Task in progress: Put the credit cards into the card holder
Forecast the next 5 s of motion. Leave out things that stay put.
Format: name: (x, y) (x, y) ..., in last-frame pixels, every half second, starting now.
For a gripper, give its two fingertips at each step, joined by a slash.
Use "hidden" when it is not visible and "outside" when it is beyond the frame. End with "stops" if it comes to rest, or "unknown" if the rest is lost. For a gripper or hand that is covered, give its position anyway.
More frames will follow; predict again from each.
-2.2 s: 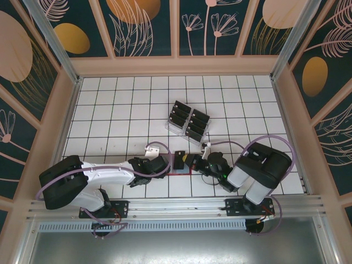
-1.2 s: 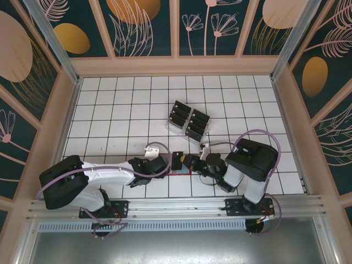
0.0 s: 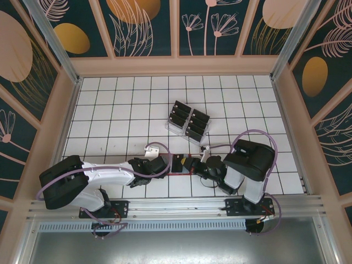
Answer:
robot's left gripper: (142, 161)/(161, 165) (142, 161)/(161, 165) (142, 162)/(161, 165) (142, 162)/(161, 165) (142, 162)/(161, 165) (142, 162)/(161, 165) (142, 162)/(161, 165) (142, 161)/(161, 165) (142, 161)/(161, 165) (141, 158)/(161, 161) (137, 154)/(156, 154)
robot's right gripper: (183, 160)/(183, 160) (181, 159)/(181, 159) (183, 160)/(183, 160) (182, 160)/(182, 160) (181, 160)/(181, 160) (181, 161)/(181, 161) (180, 161)/(180, 161) (178, 161)/(178, 161) (176, 159)/(177, 160) (174, 151)/(179, 153) (177, 154)/(180, 155)

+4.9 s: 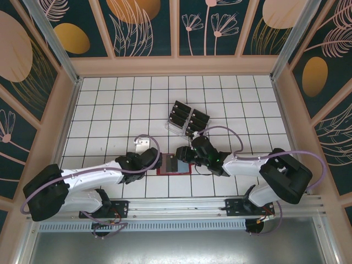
robot's left gripper: (137, 154)/(157, 155) (146, 158)/(164, 158) (153, 160)/(169, 159) (155, 161)/(171, 160) stops
robot's right gripper: (177, 152)/(181, 153) (177, 156)/(179, 156) (177, 159)/(179, 160) (176, 160)/(177, 160) (174, 160)/(175, 161) (172, 160)/(173, 160) (170, 160)/(171, 161) (171, 160)/(172, 160) (172, 160)/(173, 161) (172, 162)/(173, 162) (169, 162)/(170, 162)

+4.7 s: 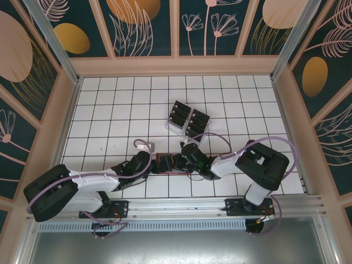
robot's left gripper: (156, 161)/(171, 159) (156, 161)/(171, 159) (149, 158)/(164, 154) (142, 156)/(160, 155) (142, 156)/(161, 156) (143, 156)/(162, 157) (143, 158)/(162, 159) (144, 157)/(162, 159) (147, 160)/(166, 163) (148, 161)/(166, 164) (144, 164)/(163, 167)
robot's right gripper: (170, 161)/(171, 162) (169, 161)/(170, 162) (171, 155)/(175, 156) (178, 154)/(185, 155) (179, 157)/(186, 157) (176, 157)/(183, 157) (174, 158)/(180, 158) (173, 155)/(180, 155) (169, 158)/(176, 158) stops

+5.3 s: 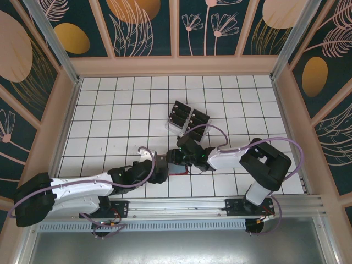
robot's left gripper: (147, 165)/(165, 169) (150, 166)/(168, 171) (152, 164)/(169, 170) (149, 164)/(167, 170) (149, 164)/(167, 169) (149, 164)/(167, 169) (138, 159)/(156, 159) (134, 162)/(152, 160) (135, 160)/(154, 158) (135, 148)/(154, 146) (136, 146)/(155, 145)
robot's right gripper: (168, 157)/(174, 158) (167, 157)/(174, 158) (167, 157)/(174, 158) (167, 155)/(173, 156) (172, 153)/(178, 154) (172, 157)/(178, 158) (161, 153)/(167, 154) (154, 155)/(161, 156) (169, 125)/(176, 125) (183, 123)/(190, 121) (188, 133)/(193, 130)

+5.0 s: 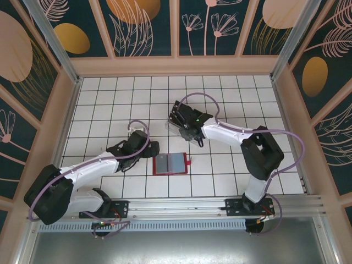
black credit card: hidden hidden hidden hidden hidden hidden hidden (170, 156) (174, 159) (178, 161) (178, 161)
clear stand with black cards: (188, 123) (188, 123) (188, 123) (188, 123) (188, 123) (193, 119) (195, 118) stops
robot's left gripper: (136, 146)/(155, 145) (137, 146)/(156, 145) (137, 146)/(156, 145) (137, 146)/(156, 145) (138, 146)/(156, 145) (138, 146)/(156, 145) (138, 144)/(157, 144) (132, 149)/(150, 148) (132, 152)/(151, 151) (137, 155)/(156, 156) (138, 159)/(157, 162)
robot's right gripper: (188, 133)/(193, 130) (192, 133)/(197, 129) (191, 133)/(195, 131) (191, 134)/(193, 132) (191, 134)/(194, 133) (191, 132)/(191, 132) (182, 125)/(182, 125) (176, 148)/(176, 148) (174, 155)/(174, 155) (181, 159)/(181, 159) (181, 159)/(181, 159)

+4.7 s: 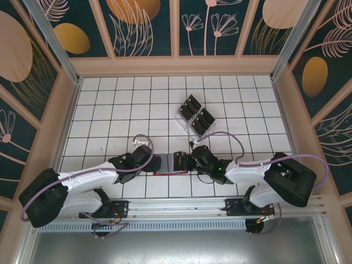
black credit card: (179, 161) (178, 160) (176, 157) (174, 158) (172, 158) (171, 160) (170, 161) (170, 163) (170, 164) (168, 165) (166, 165)
robot's right gripper: (181, 159)/(181, 159) (180, 158)/(180, 158) (179, 155)/(180, 155) (178, 155)/(178, 155) (176, 156)/(176, 156) (175, 158)/(175, 158) (174, 159)/(174, 159) (174, 162)/(174, 162) (174, 163)/(174, 163) (171, 163)/(171, 163) (167, 161)/(170, 162)

